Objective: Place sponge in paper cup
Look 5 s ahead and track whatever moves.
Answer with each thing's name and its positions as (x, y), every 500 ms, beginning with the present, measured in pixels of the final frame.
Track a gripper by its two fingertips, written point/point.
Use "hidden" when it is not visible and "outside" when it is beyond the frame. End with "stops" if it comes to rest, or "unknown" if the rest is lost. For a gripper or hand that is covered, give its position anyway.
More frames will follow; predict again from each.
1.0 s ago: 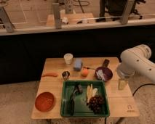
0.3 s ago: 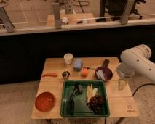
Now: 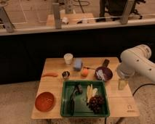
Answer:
robot's right gripper: (120, 90)/(115, 72) (120, 90)/(115, 72) (120, 89)/(115, 72) (111, 79)/(105, 62) (105, 75)/(97, 60) (104, 75)/(97, 60) (100, 73)/(92, 59) (93, 70)/(83, 58) (92, 70)/(82, 59) (92, 70)/(82, 59) (90, 68)/(79, 57)

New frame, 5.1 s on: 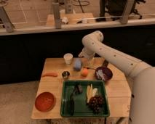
blue sponge: (77, 63) (77, 63) (77, 63) (78, 64) (78, 64) (78, 64) (78, 64) (76, 62) (72, 60) (69, 56) (68, 56)
robot's right gripper: (90, 67)/(79, 57) (88, 65)/(76, 58) (86, 66)/(73, 60) (86, 66)/(72, 61) (85, 67)/(72, 62) (84, 68)/(73, 63) (80, 67)/(75, 65) (80, 64)/(75, 61) (74, 61)/(69, 59) (72, 58)/(67, 55) (74, 58)/(64, 53)

